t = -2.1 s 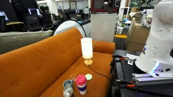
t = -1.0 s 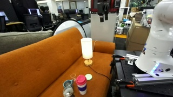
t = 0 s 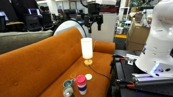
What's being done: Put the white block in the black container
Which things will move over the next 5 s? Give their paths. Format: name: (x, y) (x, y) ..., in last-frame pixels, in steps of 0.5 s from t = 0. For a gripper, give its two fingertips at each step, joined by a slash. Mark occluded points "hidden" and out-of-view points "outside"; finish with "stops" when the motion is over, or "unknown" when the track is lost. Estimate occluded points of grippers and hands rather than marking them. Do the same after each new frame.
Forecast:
gripper: (98, 30)/(90, 33) (97, 34)/(89, 37) (98, 36)/(89, 39) (94, 49)/(84, 53) (93, 51)/(82, 53) (93, 52)/(82, 55) (88, 62)/(79, 62) (87, 65)/(79, 64) (86, 66)/(79, 64) (84, 72)/(78, 70) (83, 76)/(78, 73)

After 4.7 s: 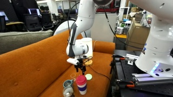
small white block: (79, 76) (79, 76) (79, 76) (79, 76) (79, 76) (79, 76) (79, 76) hidden (79, 75) (79, 72) (73, 68)
gripper: (83, 75)/(78, 72) (83, 75)/(78, 72) (83, 76)/(78, 73) (83, 77)/(78, 74) (83, 76)/(78, 74) (82, 77)/(77, 74) (82, 77)/(77, 75) (81, 77)/(78, 76) (81, 77)/(79, 76) (81, 73)/(79, 72) (75, 68)/(74, 67)

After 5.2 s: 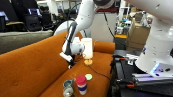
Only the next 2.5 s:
small white block: (69, 67) (64, 72) (62, 80) (66, 86) (67, 89) (68, 92)
gripper: (71, 68)/(69, 67) (65, 72)/(63, 71) (64, 81)/(61, 80) (67, 86)/(64, 87) (68, 88)/(65, 89) (70, 87)/(62, 89)

